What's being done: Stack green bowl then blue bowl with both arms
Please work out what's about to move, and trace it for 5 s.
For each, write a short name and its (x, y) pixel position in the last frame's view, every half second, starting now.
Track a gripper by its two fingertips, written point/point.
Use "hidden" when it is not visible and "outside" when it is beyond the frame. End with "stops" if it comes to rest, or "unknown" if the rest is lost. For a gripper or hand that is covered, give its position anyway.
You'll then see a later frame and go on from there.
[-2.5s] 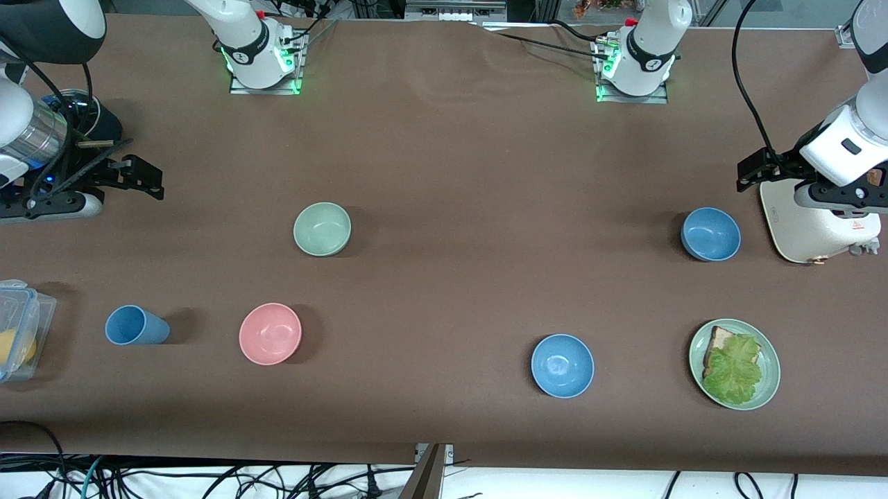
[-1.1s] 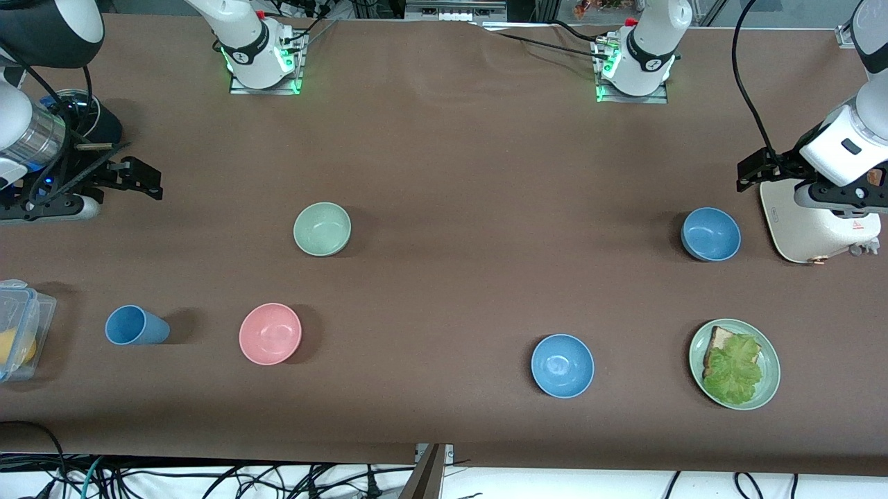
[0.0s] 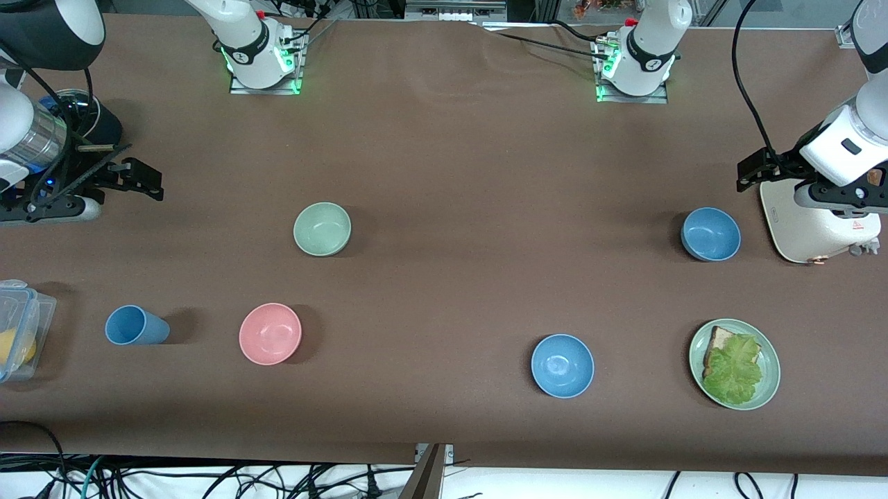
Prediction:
robot's right gripper: (107, 200)/(160, 197) (108, 200)/(161, 197) (108, 200)/(161, 197) (108, 200)/(161, 197) (108, 200)/(161, 197) (121, 198)/(172, 193) (232, 220)/(258, 215) (303, 237)/(313, 235) (287, 241)/(319, 237) (290, 239)/(311, 236) (300, 242)/(302, 242)

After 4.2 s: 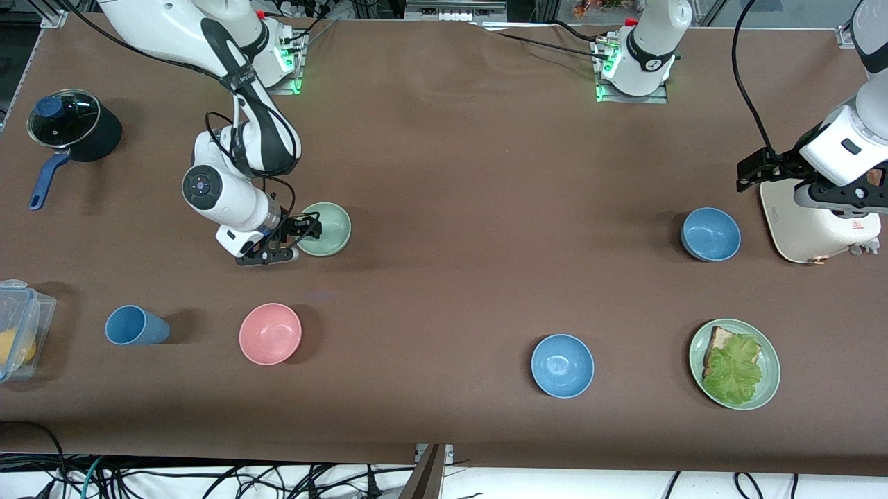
green bowl: (322, 229) (326, 237) (330, 245) (426, 255) (482, 257) (482, 260) (473, 262) stops
robot's left gripper: (740, 187)/(794, 191) (740, 187)/(794, 191) (740, 187)/(794, 191) (740, 187)/(794, 191) (740, 187)/(794, 191) (740, 187)/(794, 191) (740, 187)/(794, 191) (740, 187)/(794, 191) (740, 187)/(794, 191) (743, 193)/(793, 197) (755, 222)/(798, 232)
robot's right gripper: (286, 239)/(317, 235) (296, 239)/(306, 237) (304, 249)/(306, 248) (393, 253)/(395, 253) (463, 251)/(465, 252) (449, 259)/(451, 259) (419, 262)/(443, 266) (291, 277)/(335, 283) (191, 234)/(239, 237) (154, 176)/(201, 178) (148, 190)/(198, 188)

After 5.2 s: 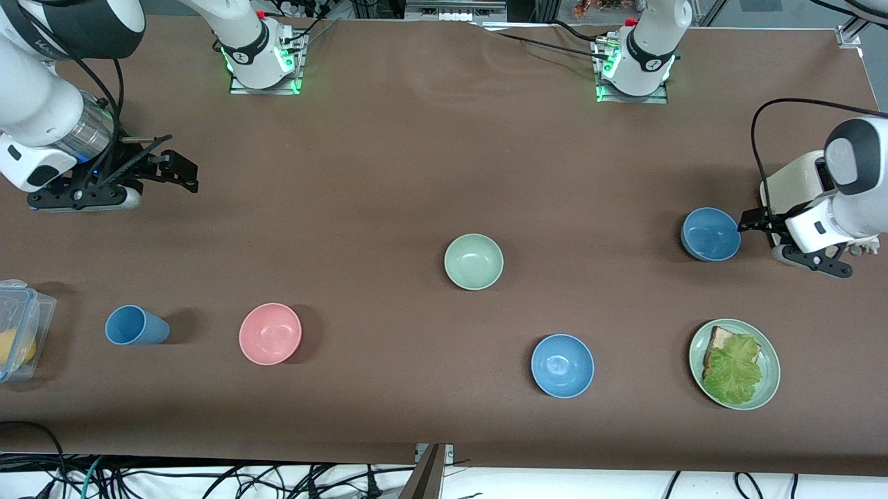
blue bowl: (710, 234) (710, 234) (710, 234) (710, 233) (712, 230) (684, 244) (598, 280) (560, 290) (518, 271) (500, 265) (486, 262)
robot's left gripper: (742, 227)/(781, 241) (721, 231)/(757, 244) (719, 237)/(746, 246) (735, 242)/(737, 242) (737, 240)/(739, 240) (721, 255)/(723, 255) (621, 286)/(623, 286) (594, 301)/(596, 302) (551, 281)/(553, 282) (515, 258)/(517, 259) (505, 259)/(507, 259)
robot's right gripper: (144, 191)/(194, 189) (130, 192)/(182, 190) (129, 183)/(181, 182) (126, 187)/(178, 186) (121, 194)/(173, 194) stops

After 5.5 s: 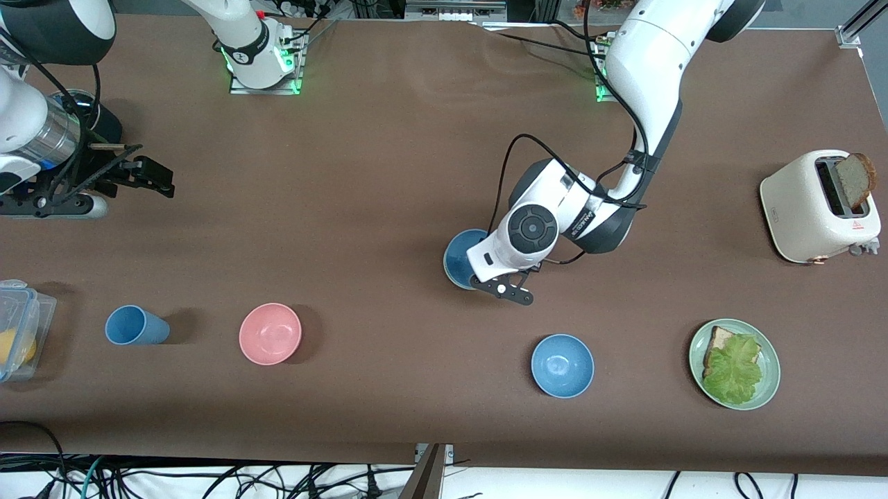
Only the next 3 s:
robot's left gripper: (498, 257)/(510, 261) (514, 265)/(554, 275) (637, 241)/(688, 243) (698, 196)/(754, 200) (706, 197)/(762, 200) (712, 163)/(765, 164) (710, 166)/(762, 167)

